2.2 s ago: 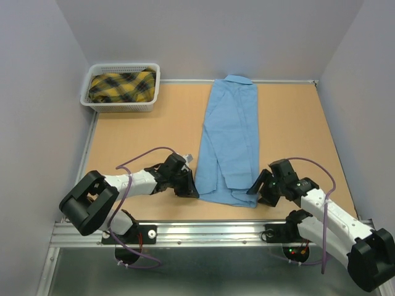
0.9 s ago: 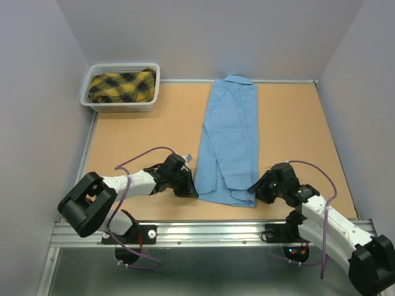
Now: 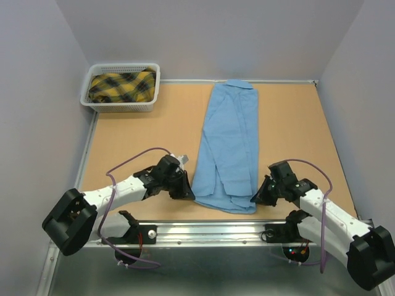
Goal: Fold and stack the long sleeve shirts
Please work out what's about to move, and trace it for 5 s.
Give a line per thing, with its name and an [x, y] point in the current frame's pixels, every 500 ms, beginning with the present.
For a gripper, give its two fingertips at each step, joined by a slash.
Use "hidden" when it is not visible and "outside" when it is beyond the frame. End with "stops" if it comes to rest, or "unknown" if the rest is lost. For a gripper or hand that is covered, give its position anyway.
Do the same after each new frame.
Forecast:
light blue long sleeve shirt: [229, 148] [229, 147] [229, 139] [232, 125] [233, 119] stops
robot's left gripper: [194, 197]/[194, 197] [194, 192]/[194, 192] [195, 171]/[195, 171] [205, 139]/[205, 139] [210, 125]/[210, 125] [212, 112]/[212, 112] [212, 118]/[212, 118] [206, 114]/[216, 113] [200, 90]/[215, 88] [216, 127]/[229, 127] [217, 141]/[229, 140]
robot's right gripper: [251, 201]/[251, 201] [250, 193]/[250, 193] [250, 175]/[250, 175] [256, 150]/[256, 150] [259, 135]/[259, 135] [257, 125]/[257, 125] [257, 128]/[258, 128] [256, 115]/[263, 121] [260, 99]/[271, 106] [244, 125]/[252, 133] [232, 141]/[236, 148]

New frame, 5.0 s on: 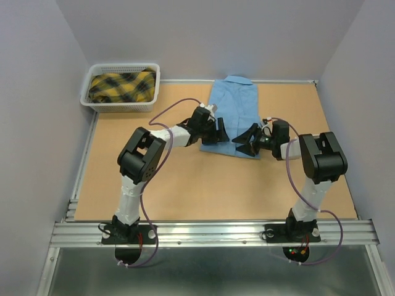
light blue long sleeve shirt: [233, 118] [229, 124] [222, 136] [218, 141] stops
robot's left gripper: [217, 141]/[229, 140] [214, 147]/[225, 146] [204, 169]/[215, 167] [200, 165]/[206, 164] [192, 182]/[194, 180] [192, 173]/[195, 171] [204, 137]/[208, 135] [203, 143]/[207, 141] [199, 141]/[203, 138] [207, 165]/[211, 163] [200, 168]/[202, 165]
robot's right gripper: [232, 141]/[236, 148] [234, 147]/[237, 154] [233, 156]/[237, 161] [215, 166]/[220, 172] [214, 171]/[217, 177] [216, 164]/[217, 169] [221, 128]/[223, 134] [228, 133]/[231, 140] [241, 126]/[242, 133] [233, 152]/[236, 159] [237, 155]/[239, 162]

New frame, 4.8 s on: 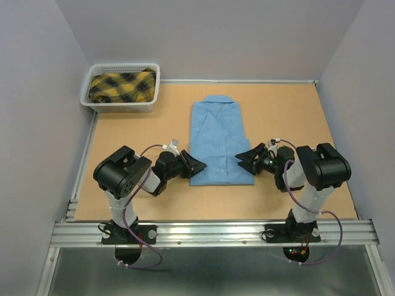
light blue long sleeve shirt: [220, 142] [220, 142] [220, 142] [220, 142] [220, 143] [219, 149] [215, 160] [215, 160] [219, 151] stops
robot's left gripper: [202, 167]/[205, 164] [200, 162]/[202, 160] [197, 179]/[201, 177] [199, 165]/[203, 163] [202, 140]/[206, 137] [199, 151]/[202, 149] [182, 160]/[192, 156] [184, 191]/[189, 189] [188, 174]/[192, 173] [183, 188]/[193, 183] [189, 189]/[198, 184]
robot's right gripper: [236, 156]/[238, 163] [237, 153]/[239, 159] [233, 170]/[236, 177] [237, 158]/[240, 163] [231, 133]/[235, 139] [234, 148]/[238, 154] [243, 149]/[249, 154] [249, 175]/[257, 180] [249, 185]/[257, 190] [246, 189]/[255, 196] [244, 189]/[251, 196]

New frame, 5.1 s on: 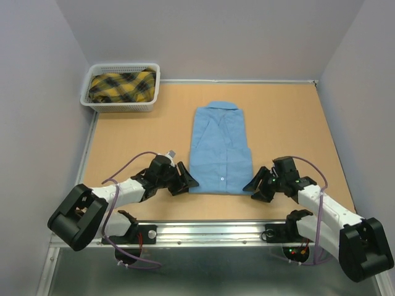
light blue long sleeve shirt: [221, 150] [221, 150] [222, 149] [223, 146] [228, 140] [229, 151] [217, 168] stops
robot's left gripper: [189, 190]/[198, 184] [186, 191]/[197, 185] [189, 178]/[195, 175] [175, 160]/[186, 155] [203, 163]/[214, 159] [180, 152]/[191, 148] [161, 133]/[175, 131] [156, 176]/[169, 168] [162, 182]/[173, 173] [168, 178]/[172, 175] [169, 173]/[169, 173]
robot's right gripper: [244, 189]/[252, 196] [246, 187]/[254, 194] [247, 187]/[255, 194] [240, 134]/[251, 136] [233, 134]/[243, 132] [234, 156]/[245, 157] [206, 169]/[217, 171] [210, 153]/[228, 153] [215, 157]/[233, 156] [215, 157]/[233, 156] [213, 161]/[231, 159]

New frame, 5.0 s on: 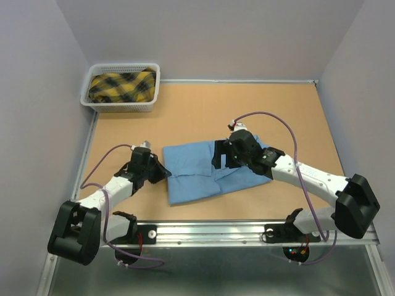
light blue long sleeve shirt: [215, 169] [207, 164] [199, 160] [191, 155] [190, 153] [196, 154] [198, 153] [202, 155] stops
robot's left gripper: [169, 173]/[169, 173] [156, 155]/[156, 155] [154, 147]/[154, 147] [154, 146]/[154, 146] [157, 138]/[157, 138] [182, 134]/[182, 134] [183, 129]/[183, 129] [194, 137]/[194, 137] [201, 142]/[201, 142] [199, 138]/[199, 138] [198, 133]/[198, 133]
robot's right gripper: [213, 161]/[231, 159] [210, 166]/[217, 166] [198, 165]/[199, 165] [189, 157]/[190, 157] [183, 158]/[183, 158] [177, 156]/[177, 156] [191, 145]/[193, 146] [219, 143]/[225, 147] [220, 154]/[224, 157] [206, 142]/[209, 145] [200, 146]/[203, 149]

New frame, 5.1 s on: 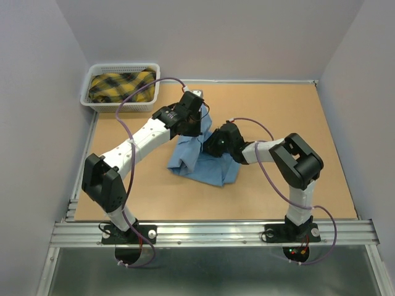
light blue long sleeve shirt: [204, 155] [204, 156] [205, 158] [207, 159] [209, 157] [209, 157] [210, 158] [212, 160] [214, 159] stops
robot's left gripper: [198, 133]/[198, 133] [199, 134]/[199, 134] [212, 145]/[212, 145] [212, 151]/[212, 151] [213, 148]/[213, 148] [212, 146]/[212, 146] [213, 146]/[213, 146] [221, 156]/[221, 156] [228, 157]/[230, 158] [223, 142]/[237, 144] [210, 154]/[217, 155]
robot's right gripper: [199, 146]/[202, 149] [187, 143]/[189, 145] [185, 143]/[188, 145] [188, 142]/[194, 147] [194, 140]/[202, 145] [205, 133]/[211, 138] [220, 124]/[227, 130] [237, 127]/[246, 135] [245, 139]/[254, 147] [245, 138]/[254, 146] [227, 122]/[234, 126]

